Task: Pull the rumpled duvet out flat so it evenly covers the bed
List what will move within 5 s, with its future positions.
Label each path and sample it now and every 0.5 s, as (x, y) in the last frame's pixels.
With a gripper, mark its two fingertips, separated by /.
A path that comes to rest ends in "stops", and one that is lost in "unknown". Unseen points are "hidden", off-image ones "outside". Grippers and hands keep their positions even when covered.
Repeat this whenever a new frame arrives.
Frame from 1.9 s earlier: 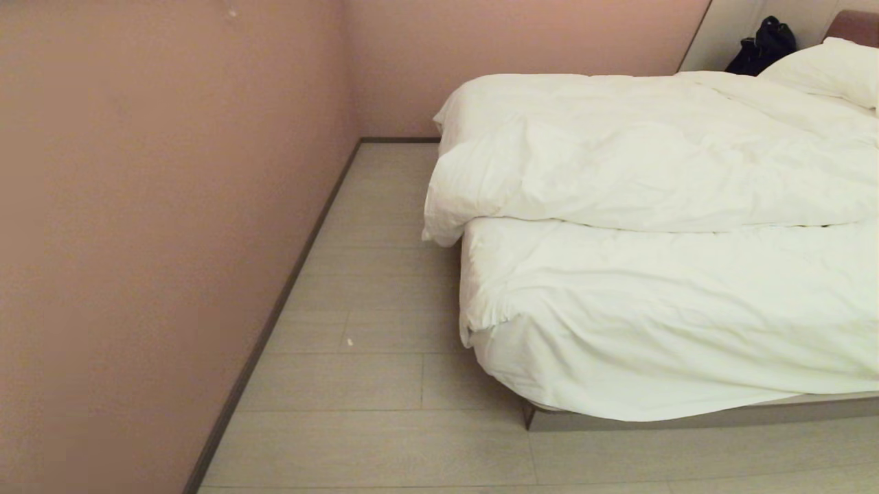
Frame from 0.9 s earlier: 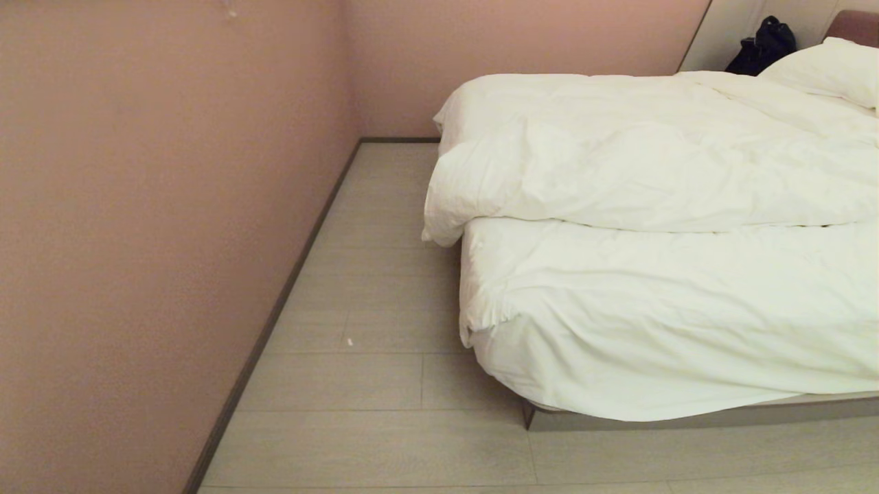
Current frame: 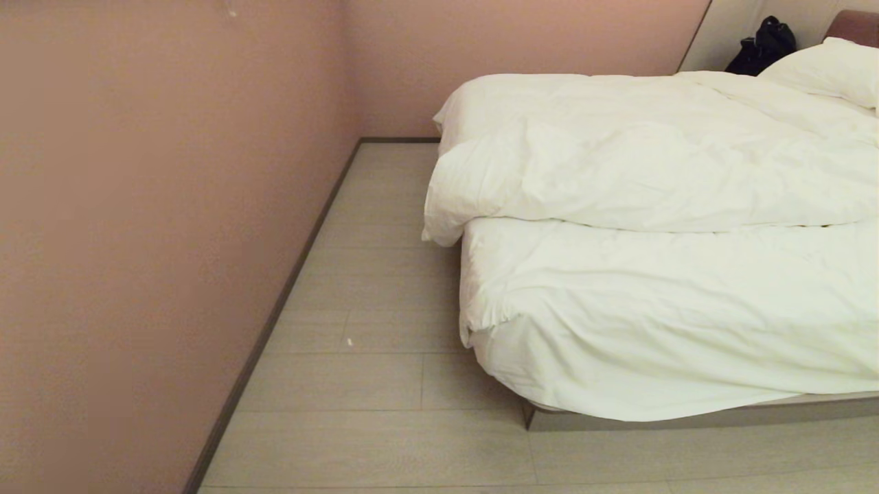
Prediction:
white duvet: (640, 155) (640, 155) (641, 158) (643, 169) (647, 184) (648, 189) stops

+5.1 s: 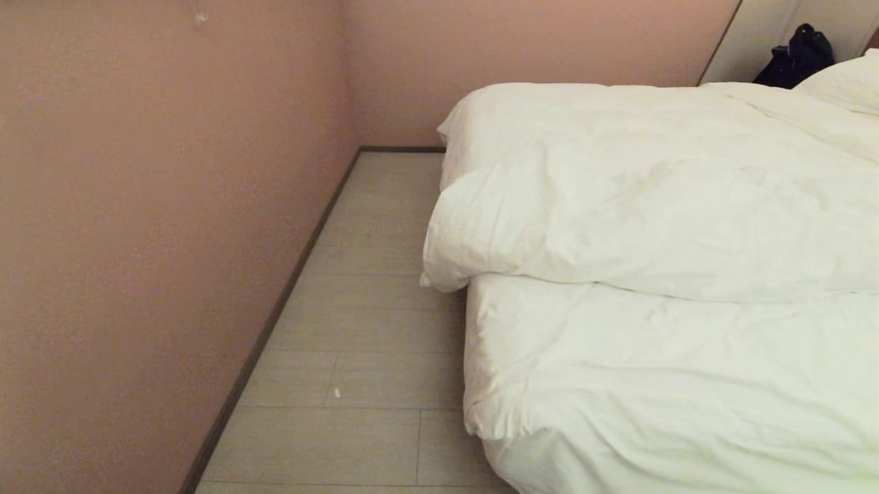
white duvet: (650, 191) (635, 192) (618, 193) (597, 194) (575, 195) (563, 195) stops
robot's left gripper: outside outside outside outside outside outside outside outside outside outside (104, 333)/(107, 332)

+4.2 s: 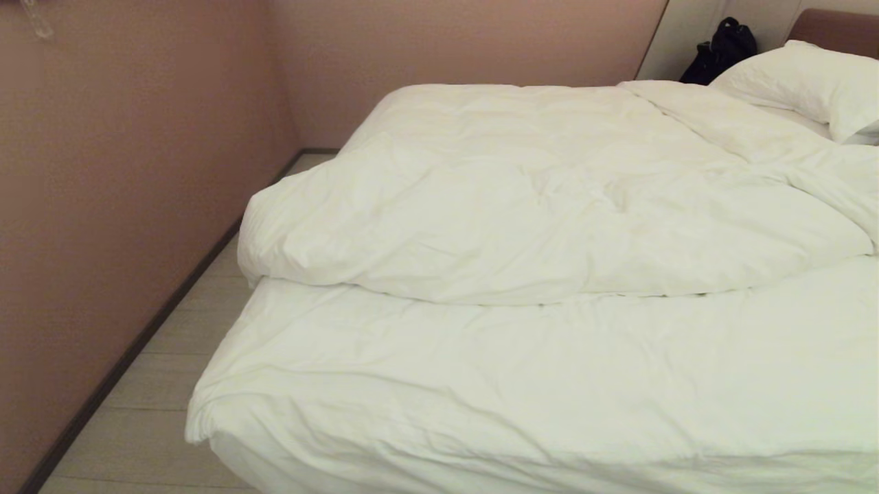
robot's left gripper: outside (27, 373)/(30, 372) (142, 314)/(145, 313) (210, 281)/(212, 281) (259, 254)/(261, 253) (294, 226)/(295, 226) (325, 221)/(327, 221) (329, 217)/(330, 217) (332, 205)/(333, 205) (347, 205)/(349, 205) (344, 210)/(359, 210)

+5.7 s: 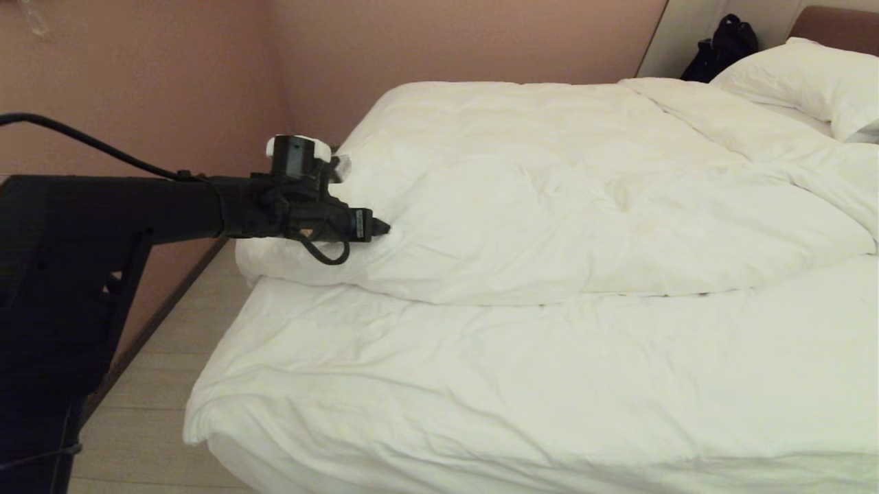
white duvet: (562, 195) (562, 196) (562, 196) (562, 196) (562, 196) (562, 196) (560, 196) (556, 196) (549, 201) (544, 207) (544, 207)
robot's left gripper: (349, 230)/(390, 231) (356, 247)/(400, 249) (362, 255)/(407, 258) (372, 259)/(397, 261) (384, 260)/(386, 260) (379, 257)/(381, 257) (360, 254)/(362, 254) (334, 254)/(336, 255) (316, 306)/(318, 307) (325, 330)/(327, 330) (316, 327)/(343, 330)

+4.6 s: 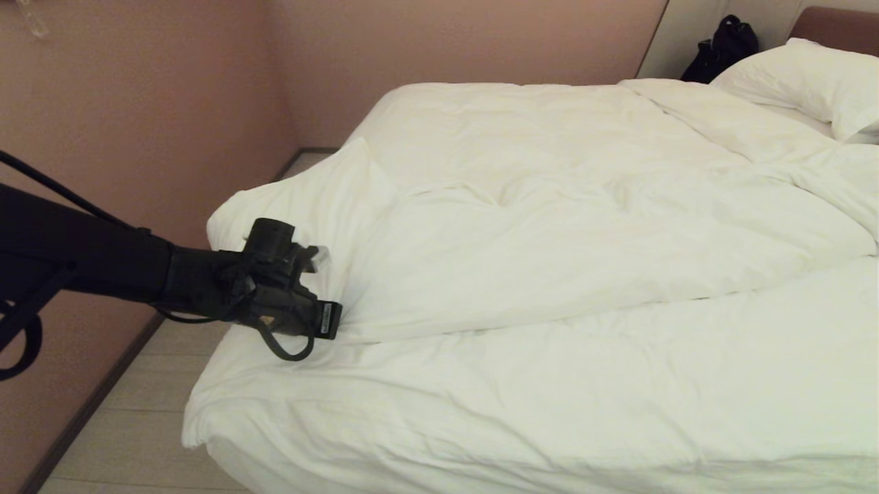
robot's left gripper: (326, 331)/(330, 331) (313, 321)/(344, 324) (280, 277)/(332, 282) (280, 235)/(319, 238) (315, 199)/(316, 199) (325, 209)/(327, 209) (332, 213)/(334, 213) (322, 216)/(346, 215) (316, 210)/(357, 207) (323, 230)/(368, 228) (328, 244)/(374, 243)

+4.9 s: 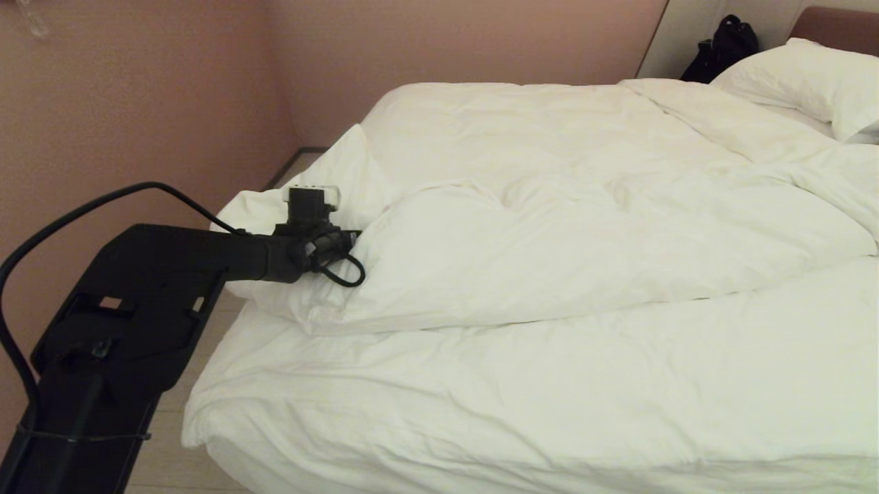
white duvet: (545, 204) (545, 204) (545, 204) (545, 204) (543, 206) (536, 210) (531, 212) (528, 214) stops
robot's left gripper: (328, 243)/(373, 242) (332, 250)/(374, 249) (348, 248)/(358, 248) (350, 237)/(352, 237) (325, 223)/(327, 223) (279, 253)/(282, 252) (271, 298)/(274, 298) (273, 324)/(276, 324) (261, 340)/(264, 340) (235, 324)/(277, 324) (184, 279)/(253, 277)

